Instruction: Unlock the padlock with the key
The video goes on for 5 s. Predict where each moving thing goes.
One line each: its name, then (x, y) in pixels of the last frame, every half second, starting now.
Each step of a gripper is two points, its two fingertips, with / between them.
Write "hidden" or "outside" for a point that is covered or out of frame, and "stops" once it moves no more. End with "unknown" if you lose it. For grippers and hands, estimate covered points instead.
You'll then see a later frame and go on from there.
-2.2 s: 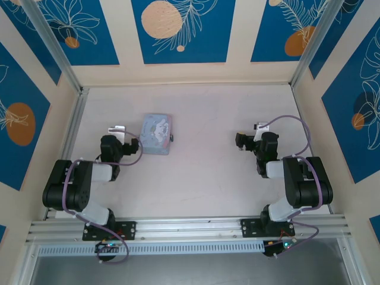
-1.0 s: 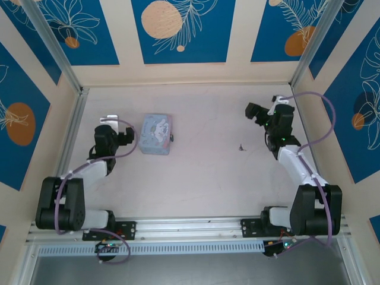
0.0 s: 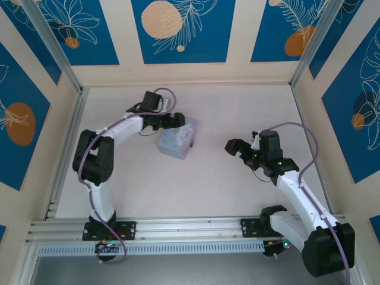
light blue cartoon tin box: (178, 138) (206, 143) (201, 146) (196, 148) (192, 148) (191, 147) (189, 144) stops
small blue padlock: (192, 144) (216, 157) (207, 160) (201, 162) (197, 164) (196, 164) hidden (188, 159) stops
small silver keys on a ring: hidden hidden (242, 148) hidden hidden hidden hidden (242, 148) (242, 148) (237, 152) (216, 169)
robot's left gripper: (167, 126)/(183, 123) (175, 133)/(193, 131) (166, 161)/(183, 156) (166, 161)/(184, 155) (175, 164)/(192, 159) (178, 165)/(195, 159) (173, 157)/(189, 151) (165, 162)/(181, 156) (164, 162)/(179, 155) (164, 163)/(179, 156) (167, 163)/(181, 153)
robot's right gripper: (227, 147)/(241, 156) (225, 144)/(241, 154) (214, 128)/(230, 136) (201, 145)/(218, 153) (212, 137)/(227, 147) (198, 141)/(213, 151) (228, 134)/(242, 146) (233, 142)/(245, 146) (237, 147)/(244, 149) (239, 149)/(239, 149) (215, 163)/(215, 163)

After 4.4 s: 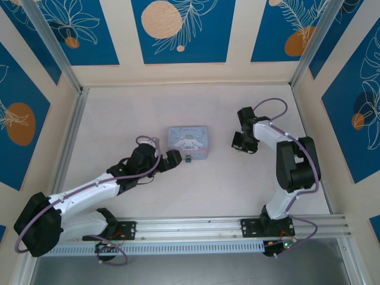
small silver keys on a ring: (241, 149) (220, 165) (199, 182) (193, 187) hidden hidden hidden hidden hidden hidden hidden
robot's right gripper: (240, 149)/(240, 149) (220, 158)/(220, 158) (201, 173)/(210, 176) (200, 178)/(210, 179) (194, 184)/(202, 183) (195, 185)/(204, 184) (196, 182)/(202, 182) (193, 174)/(204, 174) (195, 181)/(204, 181) (200, 180)/(201, 180) (203, 176)/(203, 176)

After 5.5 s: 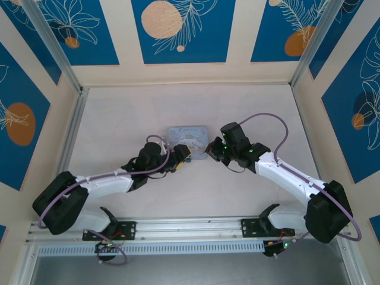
small silver keys on a ring: (203, 153) (201, 148) (201, 150) (201, 147) (201, 144) (197, 141) (194, 138) (194, 138) (195, 139) (199, 139) (200, 138)
robot's left gripper: (185, 160)/(191, 152) (195, 155)/(198, 149) (198, 152)/(200, 149) (200, 151)/(200, 151) (199, 143)/(199, 143) (192, 137)/(192, 137) (190, 136)/(190, 136) (193, 138)/(193, 138) (192, 137)/(192, 137) (195, 137)/(195, 137) (196, 137)/(196, 137)
robot's right gripper: (207, 151)/(207, 151) (203, 147)/(204, 147) (204, 149)/(204, 149) (203, 147)/(207, 152) (204, 126)/(214, 137) (211, 98)/(218, 113) (207, 95)/(214, 110) (209, 109)/(215, 119) (211, 119)/(213, 124) (204, 129)/(205, 131) (200, 134)/(201, 136)

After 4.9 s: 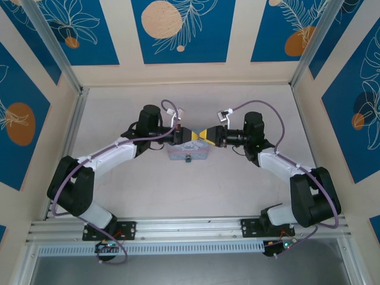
small silver keys on a ring: (200, 138) (200, 137) (201, 137) (201, 136) (201, 136) (197, 139) (193, 140) (185, 141) stops
robot's left gripper: (196, 137)/(196, 137) (197, 135)/(197, 135) (197, 133)/(197, 133) (198, 134)/(198, 134) (198, 135)/(198, 135) (192, 131)/(199, 126) (181, 139)/(186, 127) (178, 140)/(181, 133) (181, 142)/(183, 136) (182, 140)/(183, 138) (182, 139)/(182, 139)
robot's right gripper: (200, 135)/(201, 136) (204, 131)/(205, 134) (202, 133)/(204, 135) (201, 134)/(201, 135) (201, 135)/(201, 135) (202, 137)/(202, 138) (194, 138)/(195, 138) (186, 141)/(186, 140) (186, 140)/(187, 140) (185, 141)/(185, 141) (188, 139)/(197, 136)

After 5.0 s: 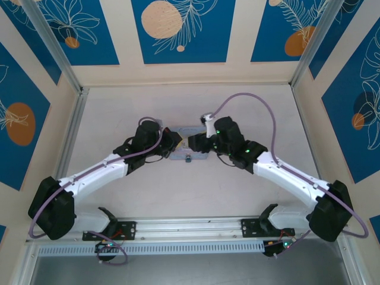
small silver keys on a ring: (183, 143) (185, 134) (183, 130) (182, 125) (182, 125) (182, 125) (182, 126) (182, 126) (182, 125) (189, 127) (195, 130)
robot's left gripper: (182, 139)/(182, 139) (183, 129)/(183, 129) (182, 124)/(182, 124) (179, 116)/(179, 116) (180, 116)/(180, 116) (180, 118)/(180, 118) (180, 118)/(180, 118) (180, 118)/(180, 118) (180, 118)/(180, 118) (174, 125)/(181, 118) (177, 134)/(183, 126)
robot's right gripper: (189, 138)/(198, 135) (205, 127)/(210, 132) (198, 127)/(200, 135) (190, 124)/(189, 134) (185, 122)/(184, 132) (182, 122)/(181, 127) (182, 122)/(181, 127) (184, 122)/(183, 127) (184, 124)/(183, 125) (188, 128)/(188, 128) (199, 129)/(199, 129)

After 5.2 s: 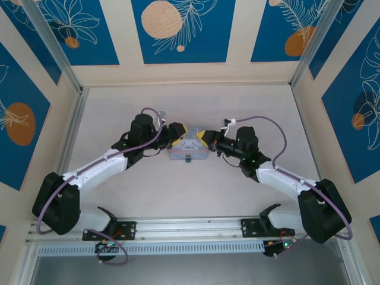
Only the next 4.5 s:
small silver keys on a ring: (197, 132) (195, 132) (193, 132) (192, 134) (192, 139) (194, 135) (195, 131) stops
robot's left gripper: (182, 136)/(187, 130) (187, 135)/(189, 132) (188, 136)/(190, 133) (190, 135)/(190, 135) (188, 137)/(188, 137) (189, 129)/(189, 129) (193, 127)/(193, 127) (195, 126)/(195, 126) stops
robot's right gripper: (199, 135)/(199, 135) (196, 135)/(196, 135) (195, 134)/(195, 134) (194, 135)/(194, 135) (204, 136)/(207, 144) (211, 134)/(214, 139) (204, 127)/(206, 129) (198, 125)/(199, 127) (198, 128)/(199, 130) (198, 129)/(199, 131)

